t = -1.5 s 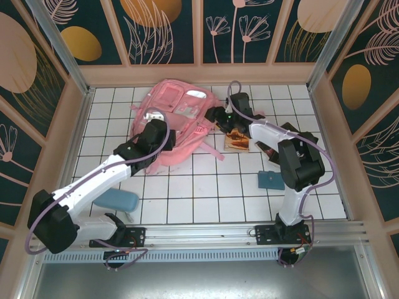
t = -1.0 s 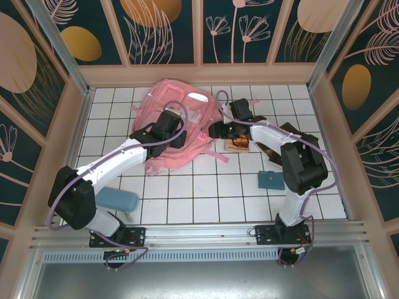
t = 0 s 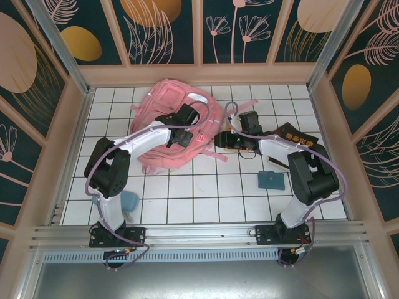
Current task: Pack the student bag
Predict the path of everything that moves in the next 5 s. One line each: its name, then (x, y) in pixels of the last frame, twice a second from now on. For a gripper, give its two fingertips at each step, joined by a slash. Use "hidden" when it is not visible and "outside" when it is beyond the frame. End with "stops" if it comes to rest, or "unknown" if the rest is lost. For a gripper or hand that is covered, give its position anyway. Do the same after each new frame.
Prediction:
pink backpack: (176, 124) (175, 123) (175, 123) (175, 122) (174, 124) (175, 124) (176, 125) (176, 126) (176, 124) (181, 123) (186, 121)
robot's left gripper: (176, 133)/(185, 138) (174, 138)/(180, 143) (175, 141)/(178, 144) (169, 125)/(171, 127) (168, 124)/(169, 125) (167, 123)/(168, 124) (167, 123)/(168, 124) (169, 123)/(170, 124) (173, 122)/(174, 122) (175, 124)/(177, 125) (184, 127)/(185, 128)
robot's right gripper: (215, 141)/(222, 141) (215, 139)/(222, 140) (214, 139)/(223, 140) (206, 140)/(216, 137) (201, 140)/(206, 137) (201, 144)/(205, 141) (201, 145)/(205, 142) (204, 145)/(204, 145) (197, 152)/(197, 152) (203, 146)/(203, 146) (193, 152)/(193, 152)

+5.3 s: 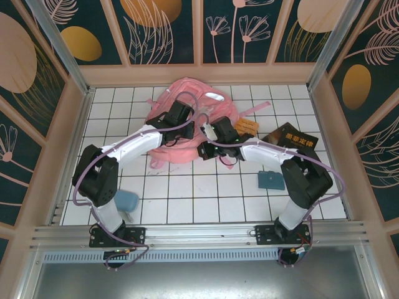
pink backpack: (190, 121) (192, 119) (195, 117) (198, 115) (199, 114) (198, 116) (193, 122) (192, 122) (190, 123) (183, 121) (176, 118)
robot's left gripper: (187, 127)/(188, 128) (168, 116)/(183, 117) (185, 125)/(195, 134) (194, 124)/(197, 131) (197, 121)/(197, 121) (194, 118)/(195, 119) (190, 121)/(191, 121) (189, 122)/(190, 122) (189, 122)/(189, 123) (166, 115)/(178, 117) (175, 148)/(183, 147)
robot's right gripper: (199, 151)/(199, 151) (226, 135)/(226, 135) (230, 130)/(230, 130) (231, 129)/(231, 129) (220, 136)/(220, 136) (208, 146)/(215, 143) (217, 131)/(224, 138) (211, 125)/(219, 133) (209, 126)/(214, 129) (199, 129)/(199, 129) (188, 123)/(188, 123)

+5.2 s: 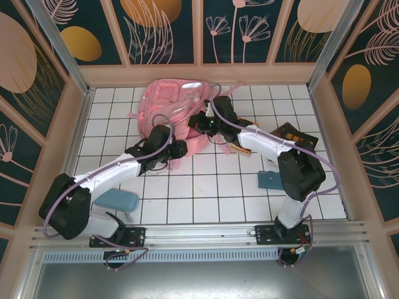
pink backpack: (175, 118) (174, 118) (174, 118) (177, 118) (184, 118) (190, 120) (193, 121) (193, 121) (195, 121) (187, 126) (177, 132)
robot's left gripper: (177, 148)/(184, 147) (178, 144)/(183, 143) (177, 144)/(177, 144) (172, 148)/(172, 148) (159, 142)/(159, 142) (180, 144)/(180, 144) (191, 149)/(191, 149) (191, 149)/(191, 149) (179, 149)/(179, 149) (161, 146)/(161, 146) (131, 150)/(136, 148)
robot's right gripper: (187, 123)/(188, 123) (185, 124)/(185, 124) (184, 125)/(184, 125) (192, 127)/(192, 127) (213, 125)/(213, 125) (213, 123)/(222, 129) (209, 138)/(215, 146) (211, 144)/(214, 150) (218, 146)/(218, 146) (215, 141)/(220, 148) (236, 127)/(248, 135)

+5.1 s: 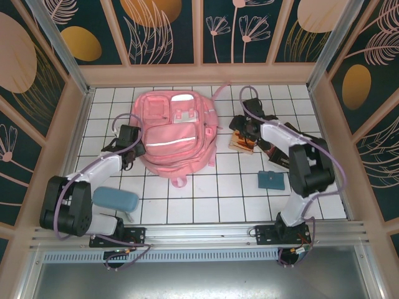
orange book: (245, 136) (240, 143) (233, 156) (233, 156) (233, 156) (229, 152) (231, 151) (238, 150) (238, 145) (233, 144) (233, 143)
robot's left gripper: (127, 150)/(138, 146) (136, 139)/(150, 134) (186, 140)/(198, 139) (216, 155)/(223, 155) (220, 158)/(221, 158) (217, 156)/(217, 156) (220, 161)/(220, 161) (212, 151)/(221, 151) (178, 131)/(195, 138) (176, 142)/(187, 153) (183, 139)/(186, 142)
robot's right gripper: (235, 126)/(247, 133) (225, 138)/(237, 142) (237, 144)/(250, 150) (238, 158)/(249, 163) (235, 158)/(244, 163) (231, 148)/(238, 153) (230, 151)/(237, 156) (240, 152)/(243, 154) (240, 148)/(243, 149) (237, 146)/(239, 147) (237, 144)/(239, 146)

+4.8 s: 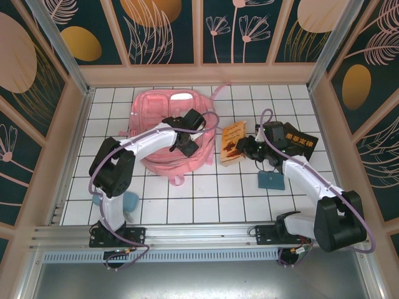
pink backpack: (172, 132) (170, 125) (175, 124) (179, 123) (179, 124) (178, 126) (176, 127) (165, 131) stops
orange book: (233, 143) (233, 143) (206, 136) (179, 129) hidden hidden hidden hidden hidden hidden hidden
black book with yellow title: (294, 148) (294, 148) (294, 148) (294, 148) (294, 148) (294, 148) (294, 148) (294, 148) (289, 150) (266, 152) (242, 154)
robot's left gripper: (181, 141)/(189, 149) (184, 127)/(184, 128) (178, 100)/(179, 101) (180, 99)/(181, 100) (180, 96)/(181, 96) (183, 98)/(183, 98) (182, 107)/(182, 107) (172, 128)/(172, 129) (169, 131)/(186, 133) (174, 129)/(191, 130) (181, 128)/(196, 128)
robot's right gripper: (236, 145)/(239, 147) (236, 145)/(239, 147) (206, 147)/(209, 148) (182, 124)/(184, 126) (175, 110)/(177, 112) (182, 119)/(188, 125) (198, 141)/(205, 145) (259, 130)/(272, 141) (277, 135)/(293, 146) (236, 133)/(252, 137) (223, 151)/(238, 155)

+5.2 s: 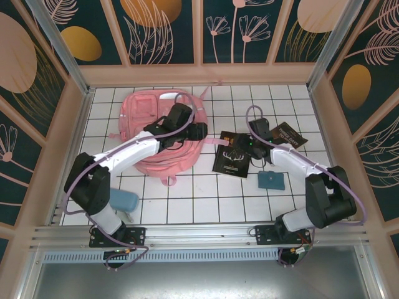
black book with yellow title: (233, 154) (233, 154) (232, 154) (231, 152) (237, 136) (217, 127) (207, 123) (204, 120) (205, 117) (201, 112) (194, 104)
robot's left gripper: (191, 129)/(204, 129) (217, 150)/(226, 150) (218, 153)/(221, 154) (218, 153)/(223, 154) (198, 127)/(213, 127) (187, 131)/(201, 126) (190, 131)/(198, 124) (195, 124)/(198, 119) (193, 117)/(194, 116) (188, 110)/(189, 108) (184, 104)/(184, 102)
robot's right gripper: (236, 143)/(249, 149) (243, 154)/(253, 159) (240, 156)/(247, 159) (245, 153)/(245, 153) (249, 130)/(249, 130) (226, 122)/(226, 122) (217, 120)/(217, 120) (216, 117)/(216, 117) (223, 115)/(223, 115) (227, 118)/(233, 128) (206, 110)/(206, 125)

